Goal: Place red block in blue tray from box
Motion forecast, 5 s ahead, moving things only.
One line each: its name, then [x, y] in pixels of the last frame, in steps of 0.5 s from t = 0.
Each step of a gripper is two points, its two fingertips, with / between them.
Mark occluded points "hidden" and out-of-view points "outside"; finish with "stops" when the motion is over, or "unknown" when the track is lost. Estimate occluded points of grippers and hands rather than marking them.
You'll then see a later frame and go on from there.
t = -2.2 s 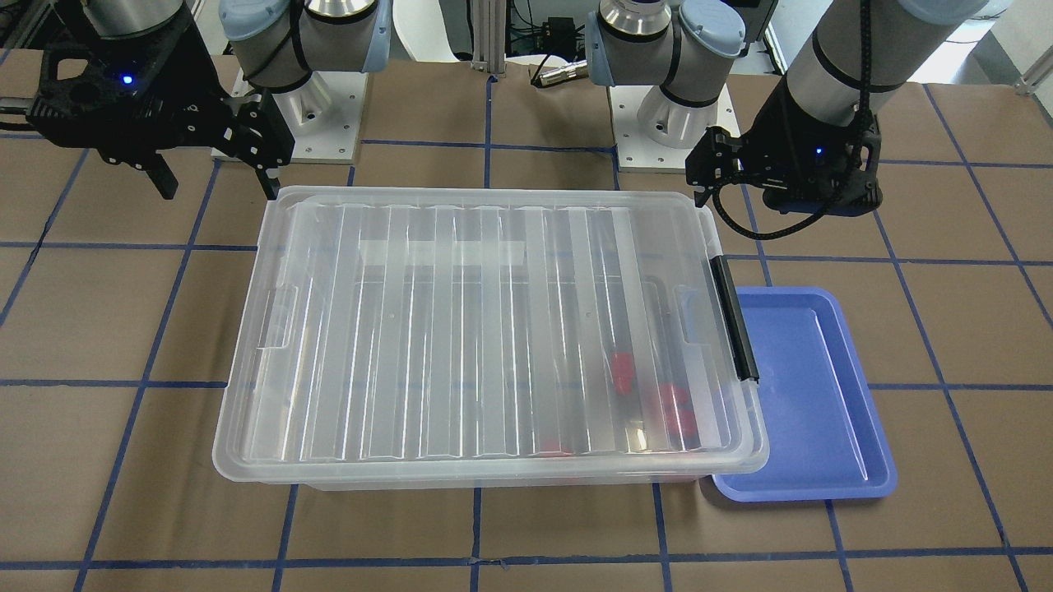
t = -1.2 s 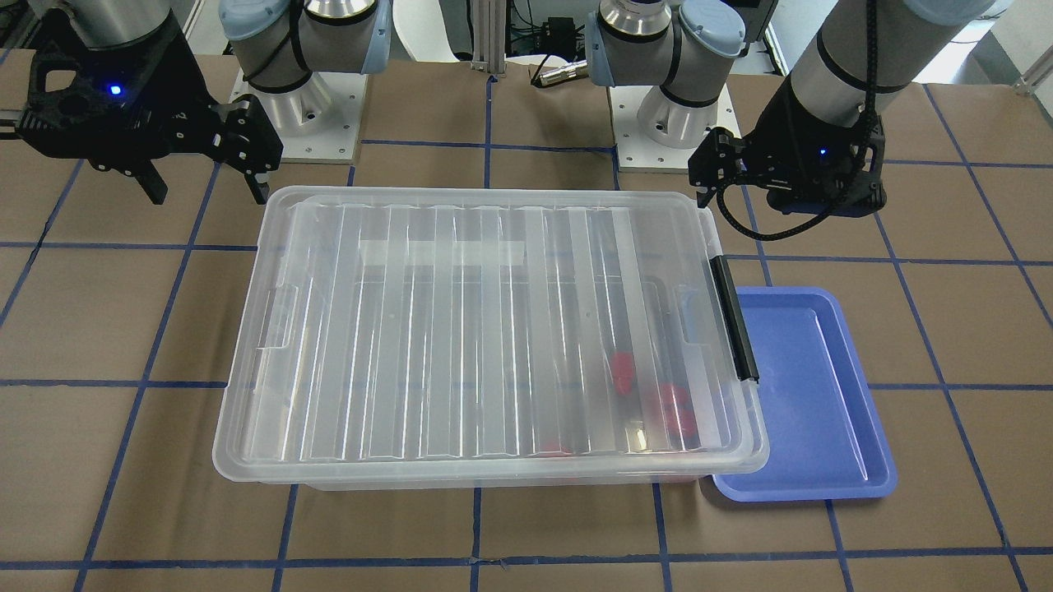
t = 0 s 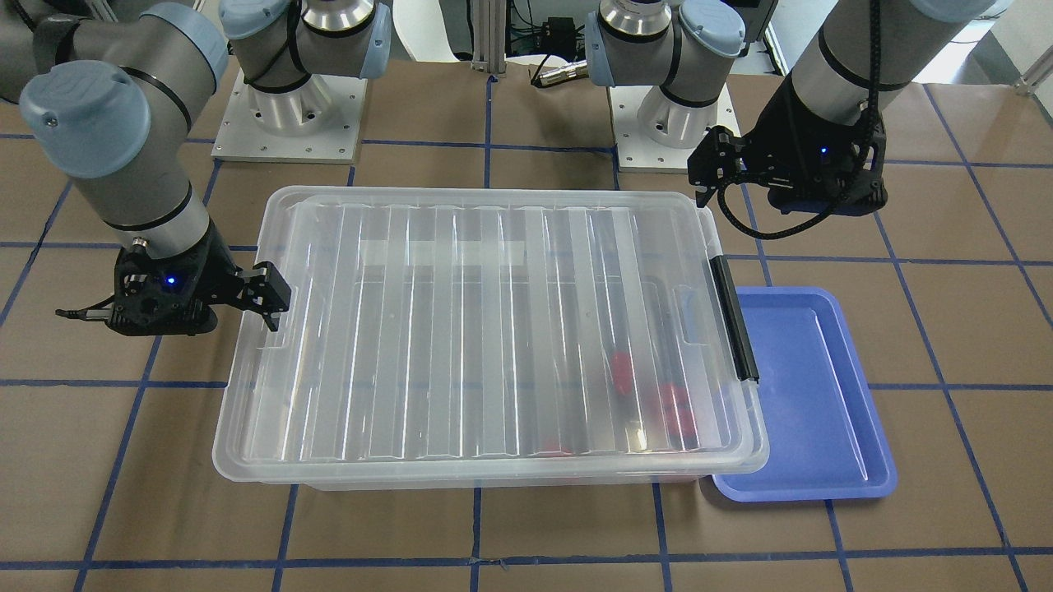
clear plastic box lid: [490, 332] [459, 332] [427, 331] [394, 330] [360, 330] [325, 329] [303, 326] stops
robot's left gripper: [778, 208]/[702, 202] [777, 207]/[701, 201] [778, 206]/[702, 200] [781, 207]/[704, 202] [779, 209]/[703, 203] [763, 218]/[688, 207] [760, 248]/[688, 238] [716, 278]/[651, 275] [704, 294]/[649, 295] [687, 323]/[639, 326] [662, 348]/[617, 352]
robot's right gripper: [272, 324]/[198, 327] [254, 330]/[179, 333] [210, 332]/[134, 334] [168, 329]/[91, 330] [137, 326]/[60, 326] [99, 320]/[21, 318] [73, 314]/outside [65, 308]/outside [25, 228]/outside [50, 187]/outside [213, 217]/[123, 210]

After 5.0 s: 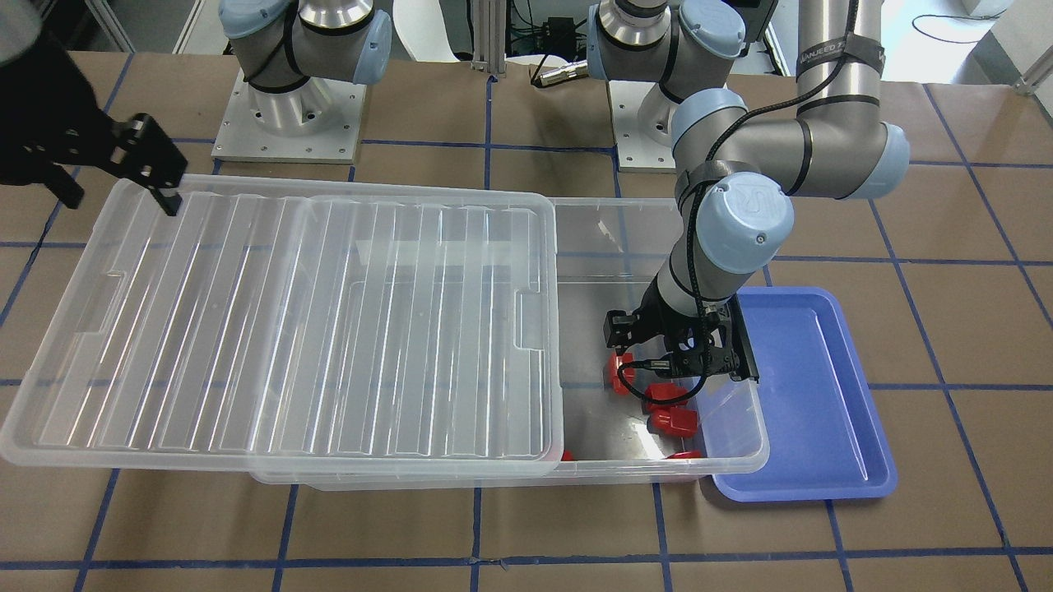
red block: [622, 372] [622, 372] [622, 372] [624, 376] [629, 380] [642, 376] [676, 333] [769, 326] [867, 322] [846, 342] [823, 358]
robot's left gripper: [662, 348]/[618, 352] [653, 356]/[610, 360] [647, 362]/[606, 366] [644, 371]/[605, 376] [635, 377]/[614, 379] [645, 371]/[622, 374] [679, 331]/[653, 333] [801, 315]/[774, 315] [875, 318]/[849, 317] [843, 347]/[820, 346] [813, 367]/[792, 367]
robot's right gripper: [209, 217]/[118, 209] [263, 230]/[172, 225] [265, 230]/[175, 226] [266, 230]/[176, 226] [265, 231]/[175, 226] [265, 231]/[175, 226] [265, 231]/[175, 226] [264, 231]/[174, 227] [239, 234]/[147, 230] [65, 215]/outside outside

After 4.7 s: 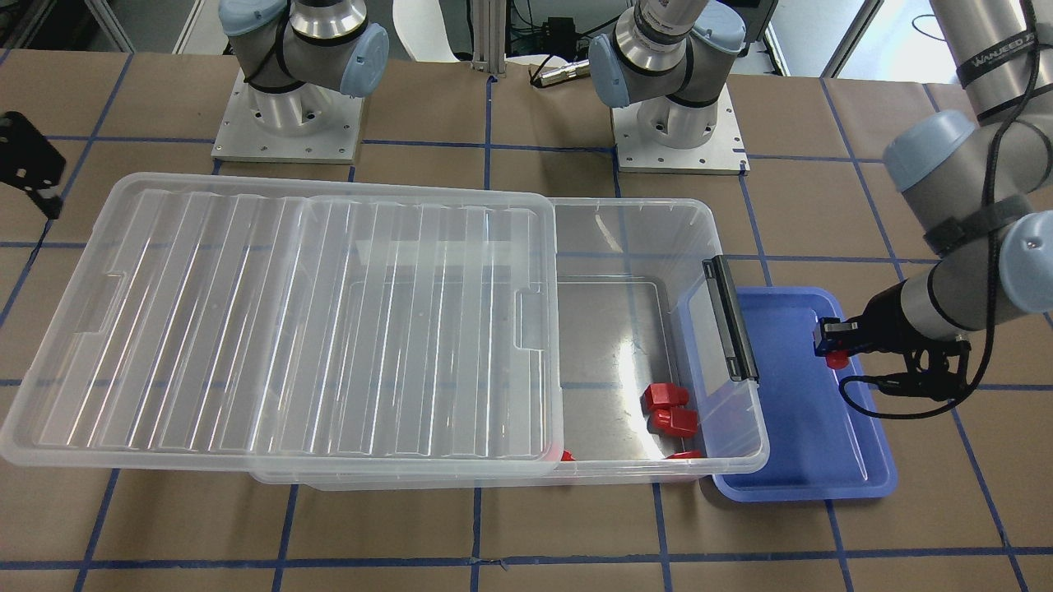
clear plastic box lid: [301, 326] [301, 326] [301, 326] [325, 327] [372, 330] [418, 332] [436, 332] [459, 332] [474, 332] [480, 332] [487, 332]
red block: [836, 350] [815, 363] [794, 375] [784, 382] stops
robot's left gripper: [828, 357]/[806, 357] [807, 373]/[787, 374] [814, 382]/[779, 384] [857, 383]/[799, 385] [943, 337]/[868, 336] [947, 260]/[867, 258] [873, 250]/[792, 254] [814, 226]/[733, 230] [776, 198]/[698, 202] [769, 194]/[692, 198] [765, 192]/[689, 196]
robot's right gripper: outside outside [43, 277]/outside [70, 289]/outside [126, 302]/[56, 297] [177, 316]/[106, 308] [210, 318]/[139, 313] [227, 318]/[155, 313] [242, 318]/[170, 315] [225, 321]/[149, 319] [192, 258]/[104, 254]

